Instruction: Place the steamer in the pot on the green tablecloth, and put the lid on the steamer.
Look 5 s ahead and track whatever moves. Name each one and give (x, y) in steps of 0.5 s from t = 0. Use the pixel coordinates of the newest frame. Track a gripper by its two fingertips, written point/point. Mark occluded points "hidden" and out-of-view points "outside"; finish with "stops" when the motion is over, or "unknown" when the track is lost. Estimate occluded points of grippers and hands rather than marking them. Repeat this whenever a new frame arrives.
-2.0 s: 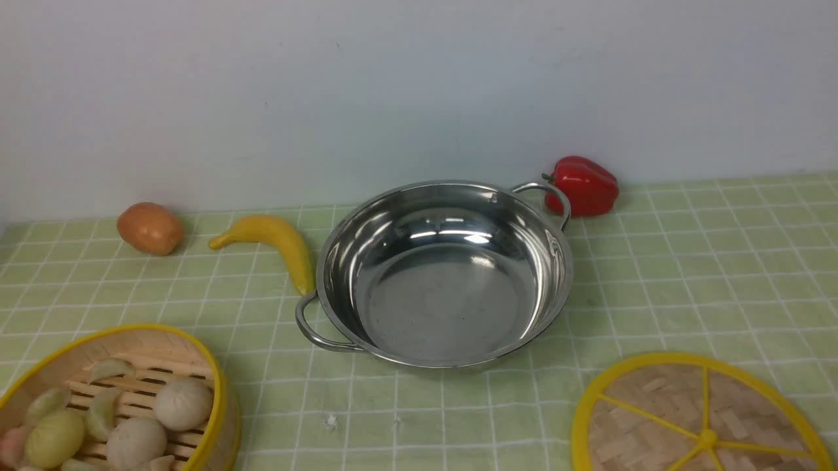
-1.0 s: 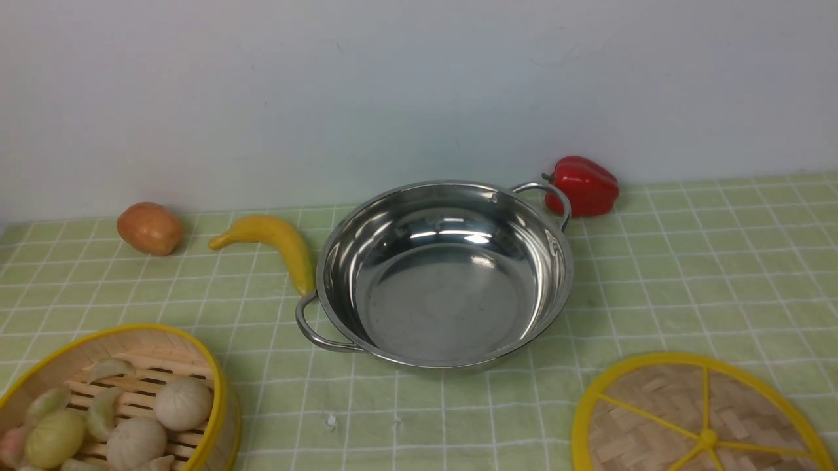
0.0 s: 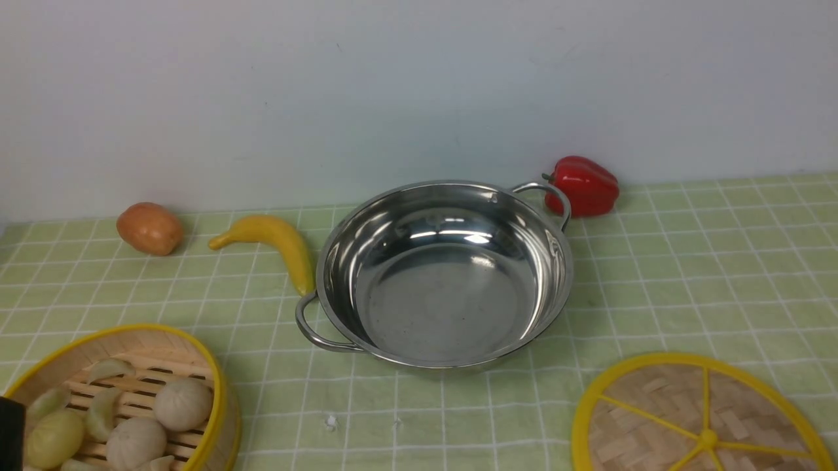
bamboo steamer with dumplings: (110, 427) (110, 427) (110, 427) (110, 427) (110, 427) (110, 427) (107, 426) (95, 374) (166, 239) (390, 204) (437, 239)
robot's left gripper: outside/(6, 408) outside (49, 402)/(111, 403) outside (154, 455)/outside outside outside (174, 465)/(179, 467) (232, 261)/(236, 265) (442, 270)/(443, 275) (453, 321)/(454, 326)

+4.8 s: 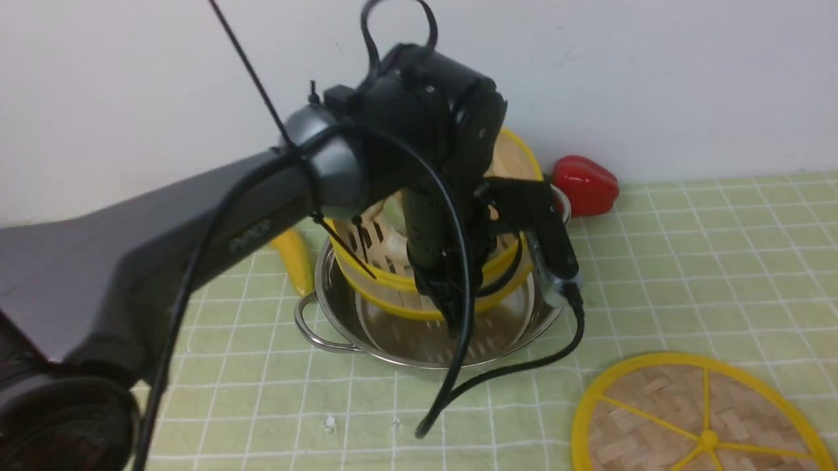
bamboo steamer with dumplings: (436, 222) (438, 265) (440, 277) stops
robot's left gripper: (450, 294)/(451, 298) (455, 342)/(455, 347) (451, 316)/(461, 358) (387, 177)/(416, 235) (304, 43)/(304, 43) (245, 14)/(246, 15) outside (0, 467)/(10, 466) outside stops

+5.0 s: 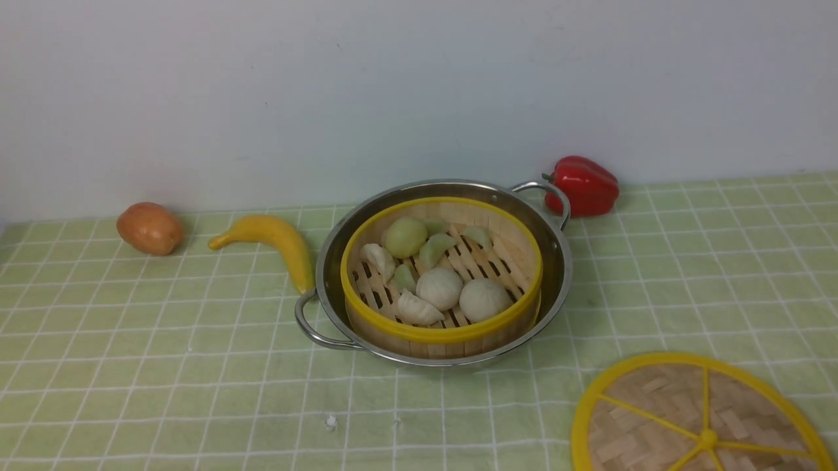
yellow-rimmed woven lid: (708, 447) (708, 447) (708, 447) (708, 447) (708, 447) (708, 447) (716, 396) (590, 288) (447, 221) (451, 205) (458, 221)
robot's right gripper: outside outside outside (754, 416)/(780, 409) (705, 441)/(727, 429) (700, 442)/(722, 430) (722, 425)/(738, 419) (593, 250)/(606, 240) (453, 204)/(464, 194) (462, 193)/(473, 183) (473, 203)/(484, 194)

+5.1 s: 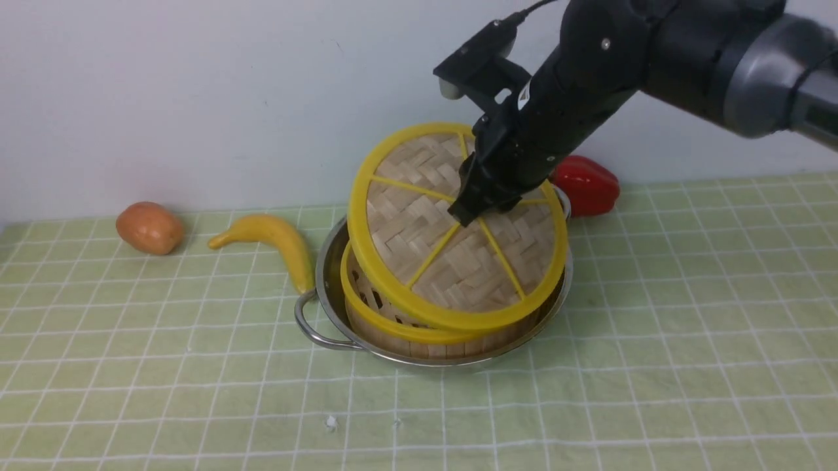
yellow-rimmed woven lid: (458, 226) (439, 220) (445, 204) (446, 232) (445, 246) (444, 260) (442, 260) (440, 261) (434, 262) stops
robot's right gripper: (467, 206)/(478, 197) (449, 202)/(460, 193) (458, 186)/(469, 176) (451, 207)/(462, 198) (444, 221)/(454, 212) (437, 230)/(447, 222) (424, 242)/(455, 214) (426, 235)/(437, 224) (423, 231)/(432, 221) stops

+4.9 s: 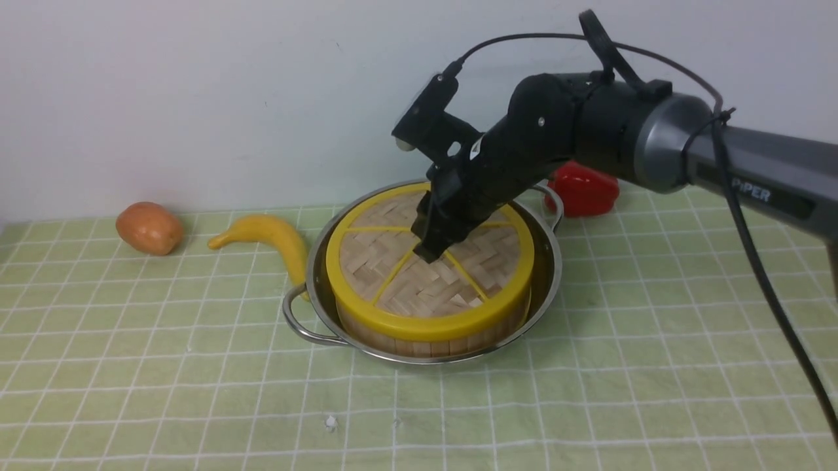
robot's right gripper: (420, 231)/(428, 221) (418, 221)/(427, 212) (420, 221)/(429, 211) (413, 216)/(438, 191) (453, 73)/(455, 71) (447, 17)/(448, 16) (726, 295)/(730, 293) outside outside outside outside

